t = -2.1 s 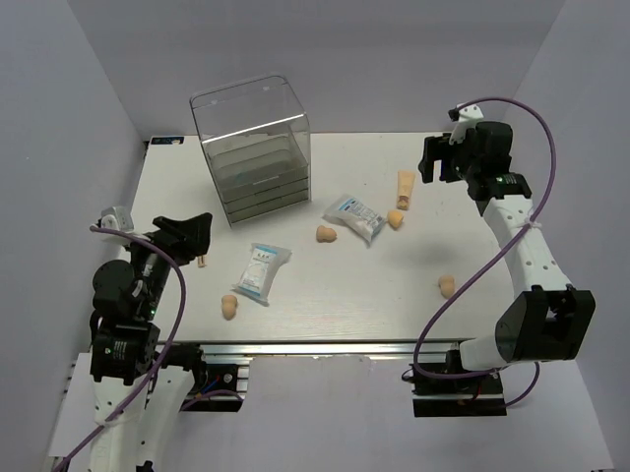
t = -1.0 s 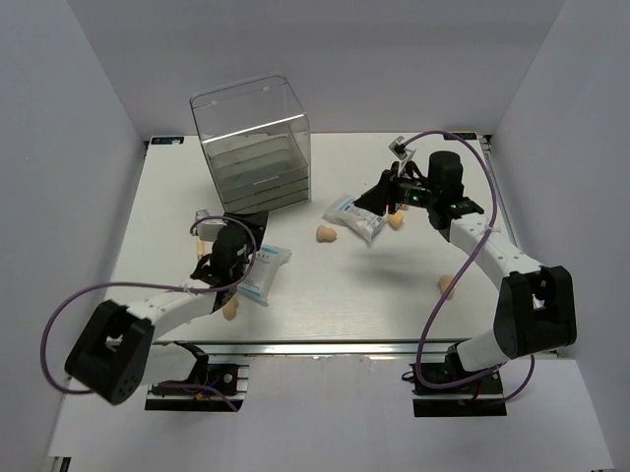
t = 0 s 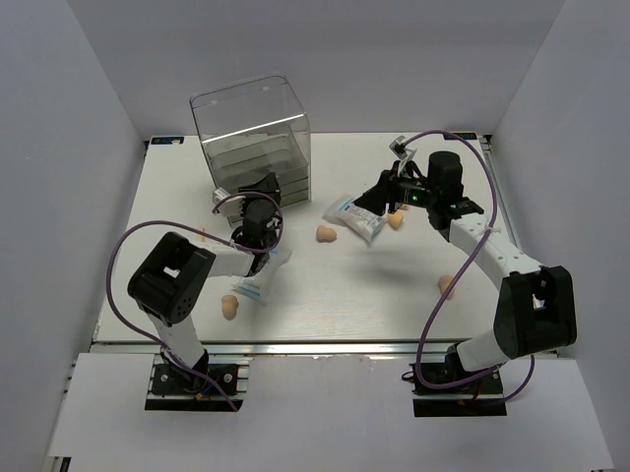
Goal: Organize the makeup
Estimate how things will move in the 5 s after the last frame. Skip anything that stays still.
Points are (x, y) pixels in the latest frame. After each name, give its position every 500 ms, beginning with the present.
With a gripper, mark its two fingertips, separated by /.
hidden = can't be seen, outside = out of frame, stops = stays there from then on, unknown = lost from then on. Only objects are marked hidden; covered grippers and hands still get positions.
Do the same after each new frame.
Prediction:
clear organizer lid: (253, 132) (253, 132) (254, 127) (254, 117) (254, 117) (254, 117) (254, 116) (252, 109) stops
robot's left gripper: (269, 179)/(270, 173) (268, 177)/(268, 176) (273, 173)/(273, 173) (274, 154)/(274, 153) (274, 156)/(274, 155) (274, 155)/(275, 152) (231, 172)/(244, 152) (218, 176)/(242, 160) (205, 154)/(232, 137) (219, 159)/(232, 138) (216, 142)/(220, 125)
robot's right gripper: (355, 201)/(363, 195) (355, 201)/(363, 194) (354, 207)/(363, 198) (339, 167)/(349, 165) (308, 132)/(314, 135) (304, 129)/(305, 129) (304, 128)/(304, 129) (304, 119)/(304, 119) (304, 115)/(304, 115) stops

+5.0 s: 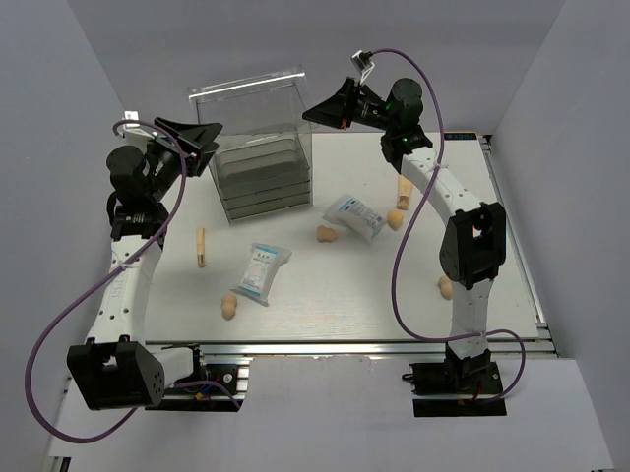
white and blue cotton pad packet: (355, 217) (355, 217) (355, 217) (355, 217) (355, 218) (354, 219) (354, 219) (353, 219) (353, 219) (349, 216) (318, 188)
orange teardrop makeup sponge: (395, 219) (395, 219) (395, 219) (395, 220) (394, 221) (383, 220) (368, 229) (361, 258) (364, 263) (362, 268) (364, 264)
robot's right gripper: (303, 114)/(304, 114) (319, 128)/(325, 125) (396, 172)/(408, 172) (395, 210)/(408, 205) (395, 223)/(397, 222) (374, 210)/(374, 210) (370, 247)/(371, 245) (363, 254)/(372, 230) (349, 212)/(369, 197) (360, 218)/(360, 218) (320, 202)/(320, 201)

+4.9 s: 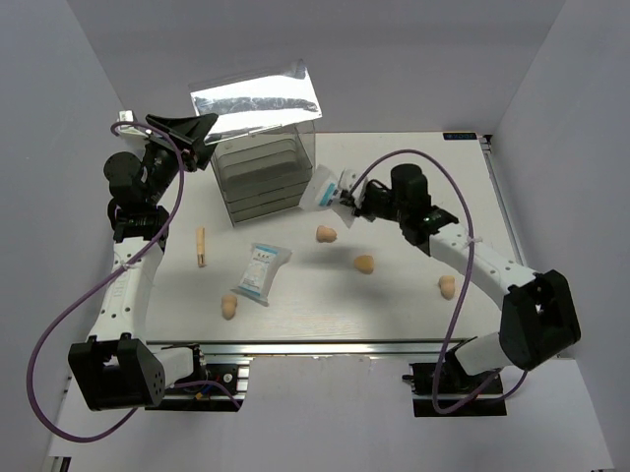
clear organizer lid: (255, 99) (255, 94) (255, 94) (255, 94) (255, 94) (255, 94) (255, 94) (255, 94) (255, 95) (255, 98) (258, 122)
white and blue cotton pad packet: (328, 194) (266, 158) (265, 152) (260, 157) stops
white and blue cotton pad packet: (261, 272) (261, 272) (261, 272) (261, 272) (261, 272) (261, 272) (262, 260) (266, 185) (266, 159) (267, 165) (268, 167)
robot's left gripper: (220, 133)/(216, 115) (218, 126)/(214, 108) (219, 126)/(214, 108) (220, 125)/(215, 107) (220, 125)/(215, 107) (220, 125)/(215, 107) (220, 126)/(215, 107) (220, 125)/(215, 107) (220, 125)/(215, 107) (220, 126)/(215, 108) (225, 183)/(228, 164)
robot's right gripper: (340, 199)/(340, 199) (273, 164)/(273, 163) (273, 151)/(276, 140) (275, 181)/(276, 153) (292, 273)/(274, 253) (273, 279)/(257, 261) (265, 262)/(265, 262) (277, 178)/(277, 178) (261, 167)/(269, 148) (296, 173)/(297, 169) (328, 214)/(329, 211)

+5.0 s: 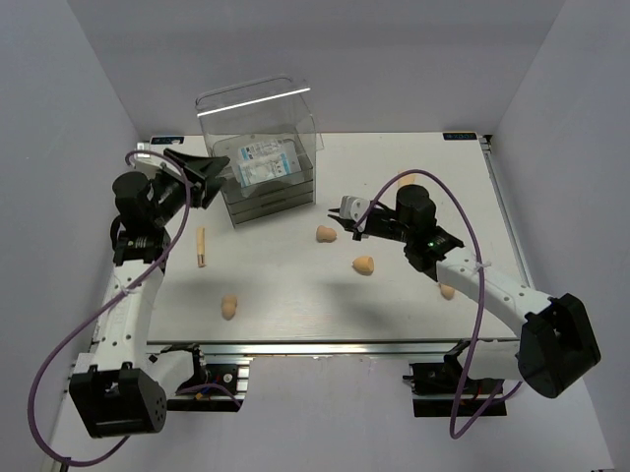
clear organizer lid: (258, 121) (258, 135) stops
clear organizer drawer: (270, 191) (270, 191) (270, 191) (270, 190) (270, 188) (271, 192) (276, 204) stops
orange teardrop makeup sponge: (363, 265) (363, 265) (363, 265) (363, 265) (363, 265) (363, 265) (362, 264) (357, 263) (306, 204) (290, 192) (292, 197)
robot's left gripper: (225, 177)/(228, 159) (233, 227)/(235, 221) (273, 225)/(281, 209) (266, 204)/(268, 194) (271, 191)/(271, 190) (277, 208)/(277, 207) (283, 218)/(284, 203) (269, 241)/(280, 215) (240, 293)/(253, 263) (231, 305)/(244, 277) (230, 309)/(238, 295)
robot's right gripper: (328, 213)/(328, 210) (332, 217)/(333, 214) (345, 219)/(347, 214) (355, 215)/(358, 210) (358, 217)/(361, 212) (355, 245)/(365, 229) (357, 263)/(370, 247) (364, 266)/(364, 266) (304, 185)/(304, 185) (290, 203)/(295, 187) (306, 195)/(314, 178)

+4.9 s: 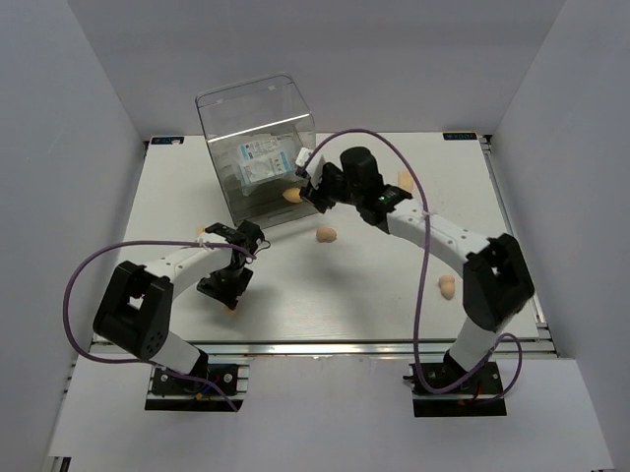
orange teardrop makeup sponge: (293, 195) (287, 207) stops
beige gourd-shaped makeup sponge: (229, 307) (229, 304) hidden hidden hidden (270, 203) stops
beige gourd-shaped makeup sponge: (326, 234) (326, 234) (326, 234) (326, 234) (326, 234) (326, 234) (326, 232) (325, 228) (299, 186) (309, 195) (312, 199)
robot's left gripper: (231, 308)/(240, 291) (231, 306)/(231, 306) (262, 241)/(262, 241) (273, 212)/(273, 212) (264, 204)/(270, 192) (263, 203)/(269, 187) (240, 230)/(245, 211) (231, 233)/(239, 214) (237, 228)/(249, 210) (240, 223)/(248, 210) (240, 238)/(252, 222)
robot's right gripper: (302, 196)/(309, 179) (332, 205)/(342, 188) (346, 223)/(356, 207) (348, 227)/(358, 211) (341, 246)/(355, 227) (325, 234)/(337, 215) (321, 233)/(328, 219) (323, 229)/(323, 229) (294, 179)/(296, 174) (302, 191)/(308, 180) (422, 239)/(444, 227)

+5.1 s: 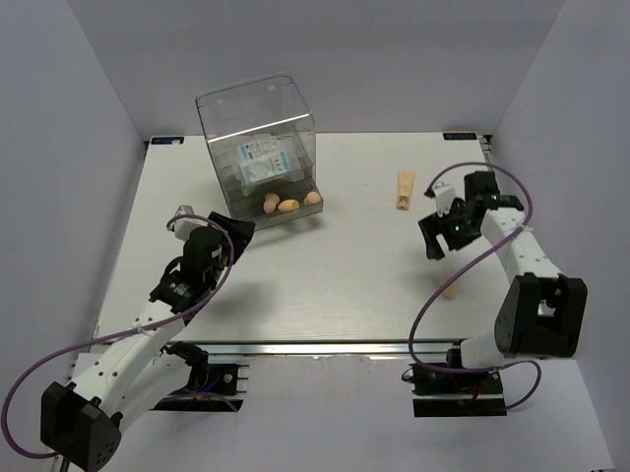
clear organizer drawer: (276, 204) (276, 204) (276, 204) (276, 204) (276, 204) (276, 204) (275, 200) (272, 191) stops
beige gourd-shaped makeup sponge: (271, 203) (271, 203) (271, 203) (271, 203) (271, 203) (271, 203) (267, 201) (258, 198) stops
beige gourd-shaped makeup sponge: (312, 199) (312, 199) (312, 199) (312, 199) hidden (312, 199) (311, 195) (308, 184) (306, 179) hidden hidden
beige gourd-shaped makeup sponge: (447, 286) (447, 286) (424, 254) (308, 213) (248, 204) (251, 209) (249, 204) (238, 188) (232, 180) stops
robot's left gripper: (240, 239)/(252, 223) (242, 243)/(255, 227) (235, 238)/(246, 224) (224, 238)/(233, 222) (241, 233)/(241, 233) (263, 241)/(263, 241) (271, 221)/(272, 212) (278, 210)/(278, 199) (272, 212)/(273, 207) (252, 242)/(253, 227) (252, 246)/(253, 230)
robot's right gripper: (427, 256)/(451, 243) (438, 293)/(456, 283) (423, 254)/(423, 254) (277, 193)/(277, 193) (250, 208)/(253, 195) (273, 191)/(273, 191) (356, 184)/(356, 184) (371, 192)/(371, 192) (327, 195)/(327, 195) (282, 187)/(282, 187) (286, 186)/(286, 186)

